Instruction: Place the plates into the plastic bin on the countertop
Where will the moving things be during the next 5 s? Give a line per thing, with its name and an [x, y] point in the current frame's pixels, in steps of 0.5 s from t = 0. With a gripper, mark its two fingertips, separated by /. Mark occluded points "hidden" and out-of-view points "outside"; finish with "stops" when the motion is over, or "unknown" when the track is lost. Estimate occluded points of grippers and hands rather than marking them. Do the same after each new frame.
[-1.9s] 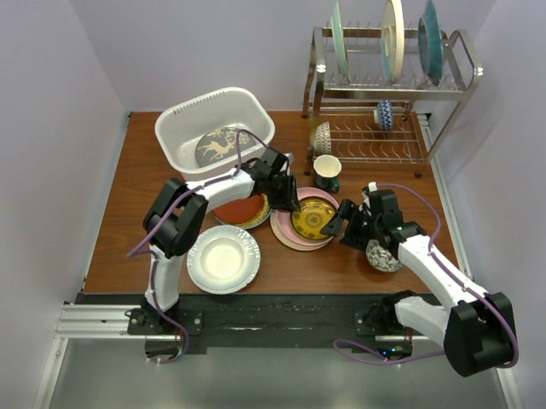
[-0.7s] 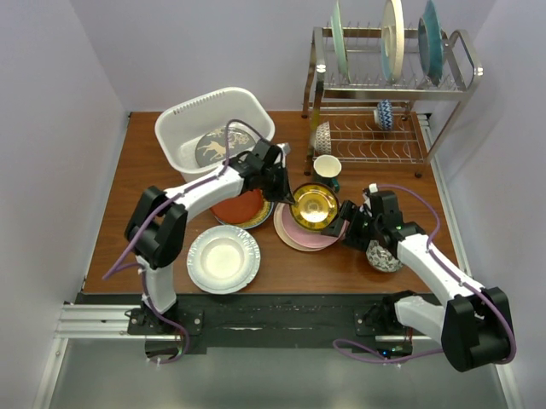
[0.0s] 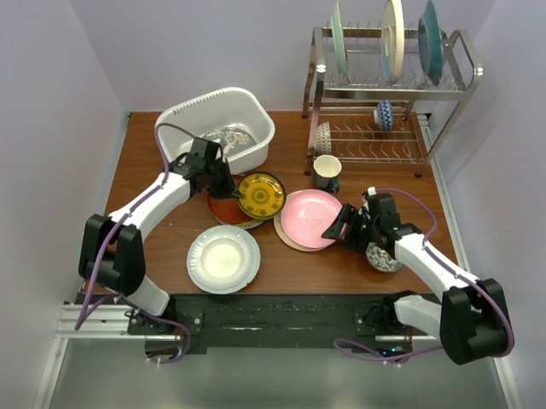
small yellow patterned plate: [260, 195] [236, 202] [230, 203] [236, 200] stops
pink plate: [312, 219] [313, 219] [305, 223] [303, 222] [300, 220] [297, 218] [294, 207] [289, 188] [274, 160] [260, 144] [237, 129]
robot's left gripper: [239, 195]/[239, 195] [216, 204]/[216, 204] [206, 206]/[213, 202] [200, 197]/[221, 187] [240, 202]/[260, 199] [269, 219]/[273, 219] [270, 213]/[271, 213] [263, 191]/[264, 190] [249, 164]/[249, 163] [236, 150]/[237, 150] [214, 139]/[214, 138]
robot's right gripper: [323, 235]/[340, 245] [328, 234]/[338, 240] [334, 236]/[334, 236] [334, 236]/[334, 236] [328, 231]/[329, 231] [325, 229]/[326, 230] [313, 224]/[327, 231] [312, 223]/[326, 230] [314, 245]/[328, 251] [315, 251]/[329, 256] [317, 261]/[332, 267]

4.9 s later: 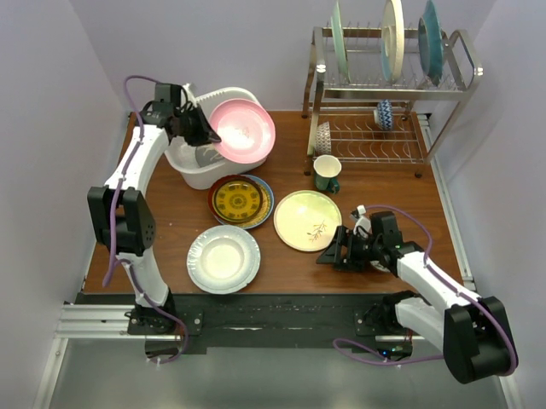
pink plate: [241, 130] [225, 123] [220, 127] [221, 134] [223, 144] [224, 148] stops
robot's left gripper: [218, 140]/[219, 140] [203, 131]/[204, 131] [200, 139]/[200, 138] [201, 146]/[202, 145] [198, 153]/[208, 145] [189, 142]/[206, 132] [201, 117]/[224, 107] [247, 136]/[270, 134] [268, 175]/[290, 178] [268, 191]/[290, 194] [267, 203]/[288, 207]
robot's right gripper: [317, 261]/[331, 267] [317, 262]/[332, 269] [317, 263]/[332, 269] [317, 263]/[332, 269] [317, 264]/[332, 270] [317, 265]/[332, 271] [316, 261]/[331, 268] [319, 251]/[334, 260] [320, 244]/[334, 254] [327, 240]/[336, 246] [335, 236]/[336, 237]

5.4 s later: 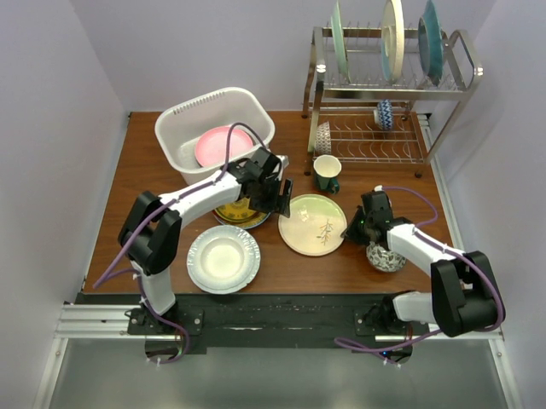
cream and green plate with sprig: [312, 225] [313, 225] [315, 224] [315, 223] [312, 228] [307, 233] [302, 233] [301, 235] [300, 231] stops
robot's left gripper: [269, 212]/[289, 215] [276, 234]/[289, 236] [283, 233]/[285, 233] [284, 230]/[284, 230] [279, 230]/[279, 230] [276, 229]/[276, 229] [269, 235]/[269, 235] [269, 243]/[273, 242] [271, 236]/[275, 234] [277, 225]/[280, 224] [276, 227]/[278, 226]
robot's right gripper: [344, 235]/[345, 236] [344, 235]/[346, 236] [344, 234]/[346, 235] [342, 233]/[346, 235] [328, 226]/[346, 235] [326, 227]/[344, 236] [324, 227]/[331, 231] [324, 223]/[329, 226] [324, 222]/[328, 225] [324, 222]/[328, 225] [314, 218]/[328, 226]

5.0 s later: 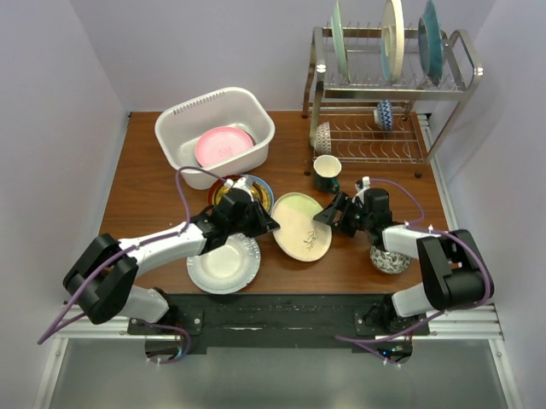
cream and green plate with sprig: [301, 227] [298, 226] [284, 209] [275, 187] [270, 171] [259, 150] [242, 128] [226, 122] [216, 119] [214, 117] [218, 125]
robot's left gripper: [276, 227]/[278, 226] [273, 222]/[276, 221] [260, 204]/[263, 203] [251, 187]/[254, 186] [244, 162]/[247, 160] [236, 146]/[239, 145] [217, 127]/[220, 125] [199, 121]/[201, 119] [191, 121]/[194, 119] [189, 116]/[191, 113] [195, 127]/[197, 125]
robot's right gripper: [314, 218]/[328, 226] [313, 229]/[330, 237] [315, 232]/[333, 240] [316, 237]/[335, 244] [317, 241]/[336, 248] [317, 243]/[336, 250] [316, 243]/[335, 249] [316, 243]/[335, 248] [315, 243]/[334, 248] stops

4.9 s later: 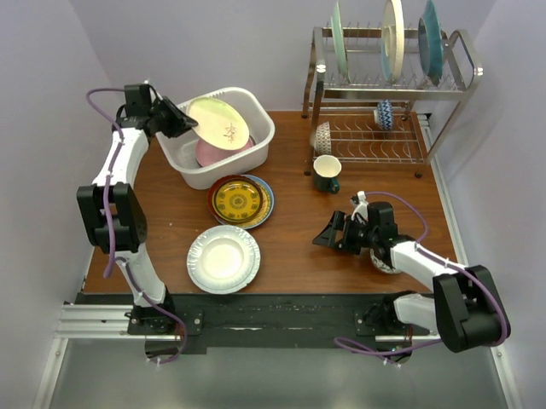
cream and green plate with sprig: [218, 124] [220, 129] [221, 140] [220, 146] [216, 149] stops
robot's left gripper: [194, 124]/[196, 122] [197, 130]/[198, 128] [199, 141]/[201, 139] [196, 154]/[202, 147] [184, 152]/[203, 138] [175, 121]/[196, 107] [192, 121]/[214, 110] [202, 179]/[223, 171] [200, 210]/[216, 203] [204, 217]/[216, 212] [215, 212]/[224, 208]
robot's right gripper: [313, 242]/[332, 247] [314, 242]/[332, 247] [314, 242]/[332, 247] [314, 242]/[332, 247] [314, 242]/[332, 247] [314, 242]/[332, 247] [314, 243]/[332, 247] [312, 242]/[329, 246] [297, 235]/[312, 239] [289, 225]/[303, 230] [289, 225]/[302, 230]

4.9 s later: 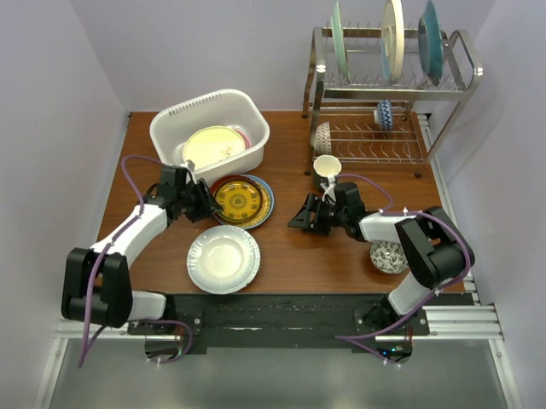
small yellow patterned plate: [237, 201] [237, 201] [241, 201] [252, 201] [263, 203] stops
dark red plate: [235, 199] [235, 199] [240, 200] [251, 200] [261, 203] stops
blue-rimmed yellow plate: [243, 202] [243, 202] [247, 203] [256, 204] [266, 208] stops
robot's left gripper: [213, 214]/[222, 209] [219, 206]/[225, 203] [239, 202]/[244, 200] [269, 208]/[273, 207] [278, 216]/[283, 216] [266, 202]/[281, 200] [237, 194]/[249, 191] [238, 199]/[245, 197] [241, 201]/[247, 199] stops
robot's right gripper: [289, 225]/[302, 230] [288, 225]/[301, 230] [289, 225]/[302, 230] [289, 220]/[303, 226] [290, 220]/[304, 226] [290, 209]/[304, 214] [288, 201]/[295, 204] [276, 212]/[282, 214] stops

